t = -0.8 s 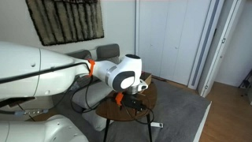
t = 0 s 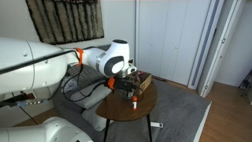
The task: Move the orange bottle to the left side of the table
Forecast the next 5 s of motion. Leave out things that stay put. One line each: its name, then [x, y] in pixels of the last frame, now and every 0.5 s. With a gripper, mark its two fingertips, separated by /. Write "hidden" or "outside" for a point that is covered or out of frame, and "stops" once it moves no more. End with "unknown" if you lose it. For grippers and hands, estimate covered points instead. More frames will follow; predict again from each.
orange and white glue stick: [128, 93] [128, 93] [128, 93] [128, 93] [128, 93] [128, 93] [128, 92] [128, 91] [127, 84] [121, 87] [115, 92]
gripper: [128, 95]/[115, 93] [122, 82]/[111, 81] [123, 82]/[112, 81] [128, 84]/[118, 82] [131, 86]/[124, 85] [130, 87]/[127, 86] [130, 88]/[127, 87] [130, 88]/[127, 87] [129, 76]/[126, 76] [125, 76]/[121, 76] [116, 86]/[112, 86]

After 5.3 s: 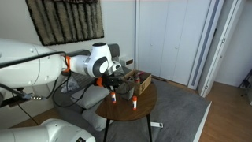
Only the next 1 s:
gripper: [115, 91]/[111, 91] [116, 92]/[112, 93] [119, 84]/[109, 85]

